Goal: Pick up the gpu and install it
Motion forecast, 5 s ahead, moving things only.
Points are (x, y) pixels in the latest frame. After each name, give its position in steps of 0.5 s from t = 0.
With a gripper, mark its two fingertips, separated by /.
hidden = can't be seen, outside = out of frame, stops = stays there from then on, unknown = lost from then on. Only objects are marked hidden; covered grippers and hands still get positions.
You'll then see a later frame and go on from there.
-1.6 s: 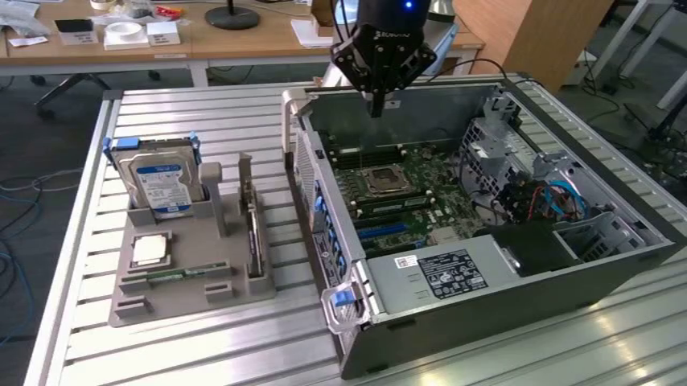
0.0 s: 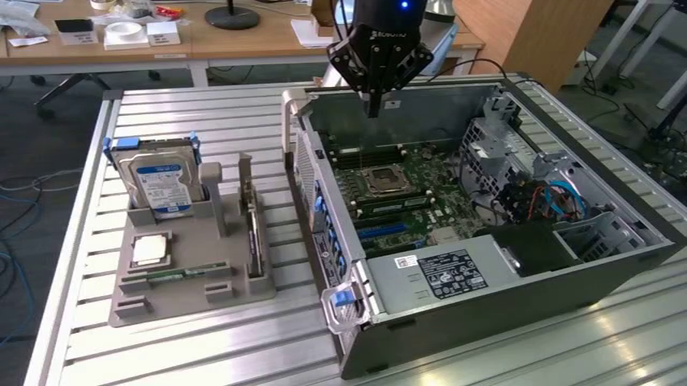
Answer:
gripper: (370, 114)/(369, 114) (368, 114)/(368, 114) (365, 114)/(365, 114) (363, 114)/(363, 114) (361, 115)/(360, 115) (358, 115)/(358, 115) (357, 115)/(356, 115) (355, 115)/(354, 115) stops

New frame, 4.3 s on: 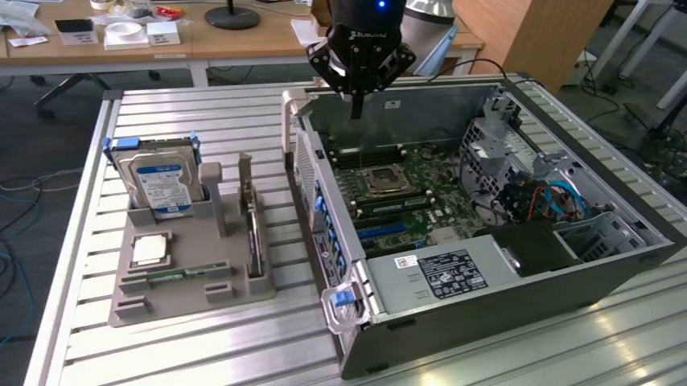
gripper: (353, 115)/(352, 115) (351, 115)/(351, 115) (351, 115)/(350, 115) (349, 116)/(349, 116) (346, 116)/(345, 116) (342, 116)/(341, 116) (337, 117)/(337, 117) (333, 117)/(333, 117) (329, 117)/(329, 117) (326, 118)/(326, 118) (322, 118)/(322, 118)

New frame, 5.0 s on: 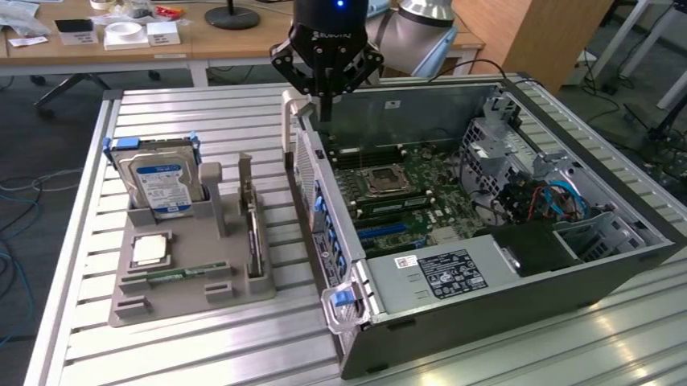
gripper: (322, 118)/(322, 118) (319, 118)/(318, 118) (315, 119)/(315, 119) (314, 119)/(313, 119) (313, 119)/(312, 119) (307, 119)/(306, 119) (298, 120)/(297, 120) (289, 121)/(288, 121) (279, 122)/(278, 122) (270, 123)/(269, 123) (262, 124)/(261, 124)

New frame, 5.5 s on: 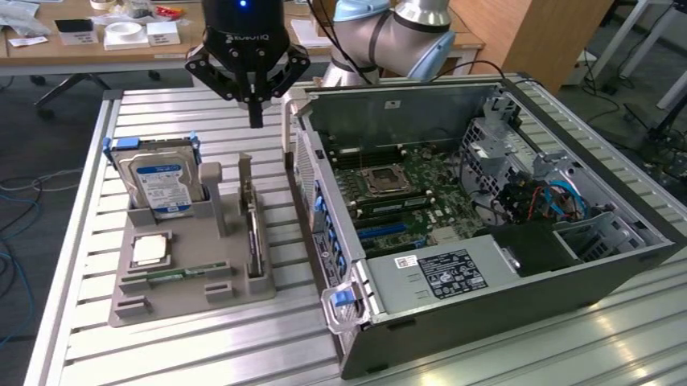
gripper: (256, 125)/(256, 125) (256, 125)/(256, 125) (256, 125)/(256, 125) (256, 125)/(255, 125) (254, 129)/(254, 129) (254, 137)/(253, 137) (253, 146)/(252, 146) (251, 155)/(251, 155) (249, 158)/(248, 158) stops

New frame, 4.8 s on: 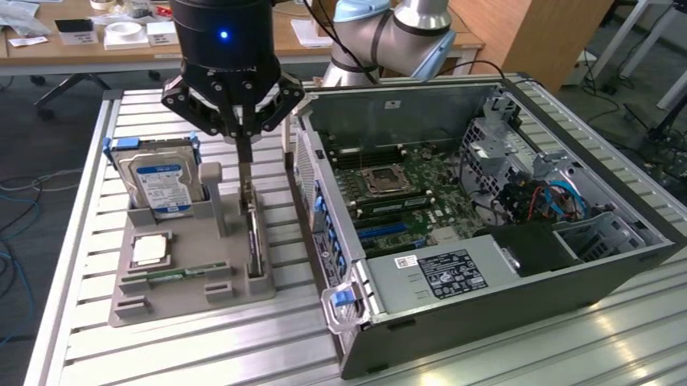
gripper: (246, 159)/(245, 159) (245, 161)/(245, 161) (243, 166)/(243, 166) (242, 169)/(242, 169) (242, 169)/(242, 169) (242, 169)/(242, 169) (242, 169)/(241, 169) (251, 168)/(233, 170) (256, 167)/(227, 170) stops

